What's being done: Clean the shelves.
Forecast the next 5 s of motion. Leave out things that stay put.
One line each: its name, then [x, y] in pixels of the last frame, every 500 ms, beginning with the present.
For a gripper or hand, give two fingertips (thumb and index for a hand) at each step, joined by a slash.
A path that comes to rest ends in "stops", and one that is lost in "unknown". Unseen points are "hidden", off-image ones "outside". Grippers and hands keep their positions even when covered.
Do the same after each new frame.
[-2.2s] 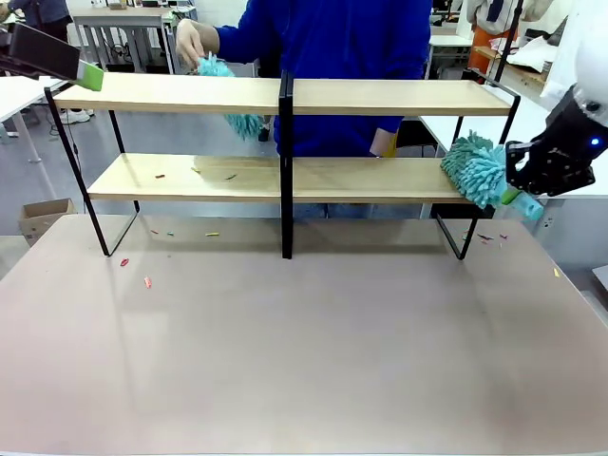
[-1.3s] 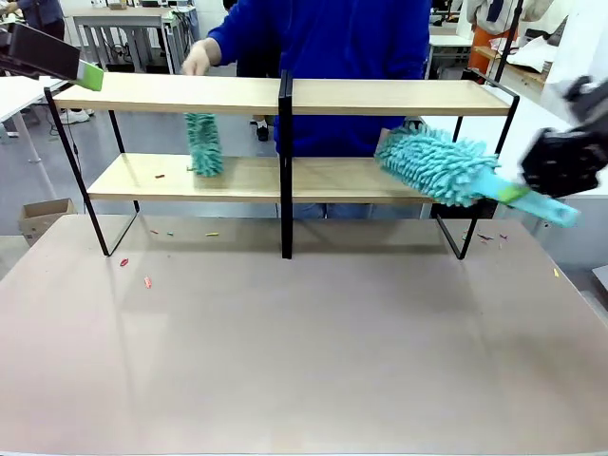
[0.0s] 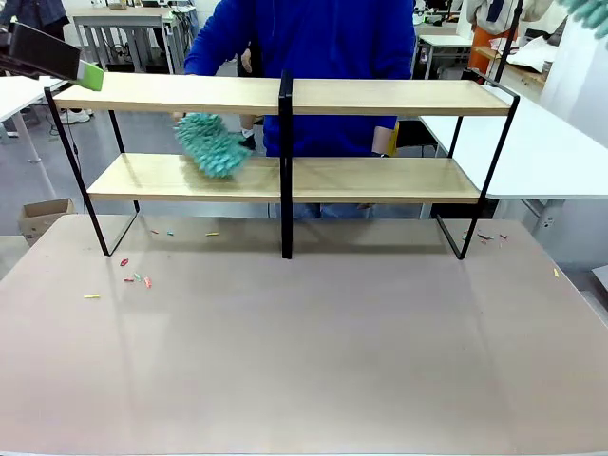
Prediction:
turquoise microfiber duster: [597, 14] [595, 17] [593, 19] [571, 66] [469, 269] [398, 337] [344, 322] [290, 307] [278, 281] [293, 247] [264, 242]
turquoise microfiber duster: [209, 142] hidden hidden hidden hidden [277, 210] [287, 208] [296, 207] [298, 206] [295, 205] hidden
hand on the left: [188, 118]/[179, 122] [227, 163]/[220, 169] [265, 208]/[261, 216] [257, 212]/[252, 220] [259, 207]/[257, 216] [270, 201]/[268, 209] [279, 197]/[275, 205] [287, 192]/[283, 201] [287, 189]/[282, 198] [281, 187]/[276, 197] [280, 187]/[275, 197]
hand on the right: [361, 200]/[362, 208] [363, 203]/[365, 211] [366, 206]/[368, 215] [367, 212]/[371, 219] outside [360, 199]/[359, 207] outside outside outside outside outside
robot's right gripper: outside outside outside outside [579, 346]/[583, 349] [519, 360]/[520, 364] [355, 313]/[351, 318] [336, 328]/[331, 333] [314, 305]/[309, 308] [324, 279]/[318, 281] [292, 267]/[286, 269]

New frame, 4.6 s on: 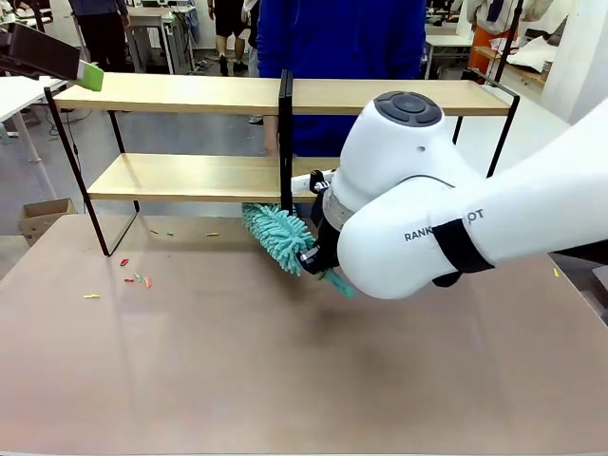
turquoise microfiber duster: [293, 245] [257, 241] [234, 247] [223, 242] [194, 247] [181, 256] [169, 265] [167, 278] [195, 309] [285, 333] [282, 329]
small red clip: [128, 280] [128, 280] [128, 280] [128, 280] [128, 280] [128, 280] [128, 280] [116, 319] [105, 351] stops
small green clip: [138, 276] [138, 276] [138, 276] [138, 276] [138, 276] hidden hidden hidden hidden [132, 337] [132, 337]
small orange clip: [147, 282] [147, 282] [147, 282] [147, 282] [147, 282] [148, 284] [149, 286] [144, 319] [140, 346] stops
small pink clip: [124, 262] [124, 262] [124, 262] [124, 262] [124, 262] [121, 266] [118, 269] [106, 315] [96, 351] stops
small yellow clip: [212, 234] [212, 234] hidden hidden hidden hidden hidden hidden [108, 346] stops
robot's right gripper: [321, 274]/[316, 276] [283, 270]/[278, 271] [256, 282]/[251, 284] [245, 276]/[239, 278] [221, 277]/[216, 278] [209, 277]/[204, 280] [217, 286]/[213, 289] [246, 315]/[243, 319] [293, 311]/[293, 316] [379, 333]/[380, 338] [378, 328]/[378, 333]

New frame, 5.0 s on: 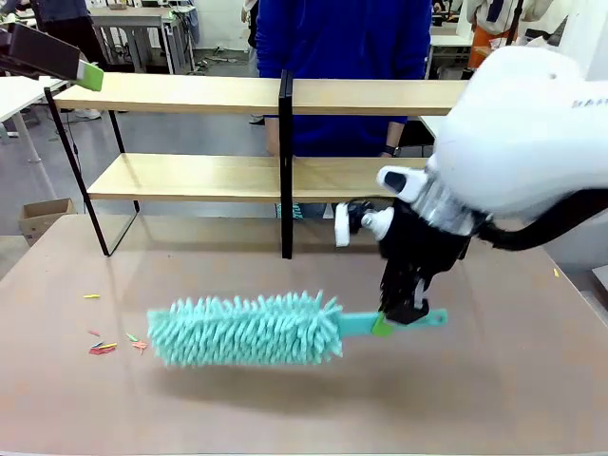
turquoise microfiber duster: [282, 329] [465, 245] hidden hidden hidden hidden [508, 180] [443, 232] [404, 288] [414, 302] [424, 316]
robot's left gripper: [99, 81]/[42, 69] [99, 81]/[42, 68] [99, 81]/[42, 68] [99, 81]/[42, 69] [99, 81]/[42, 69] [103, 84]/[48, 72] [127, 182]/[119, 194] [53, 215]/[84, 256] [66, 224]/[90, 267] stops
robot's right gripper: [378, 328]/[378, 333] [592, 292]/[598, 298] outside outside outside outside outside [540, 244]/[540, 249] [489, 291]/[490, 295] [509, 315]/[515, 325] [543, 300]/[551, 322]

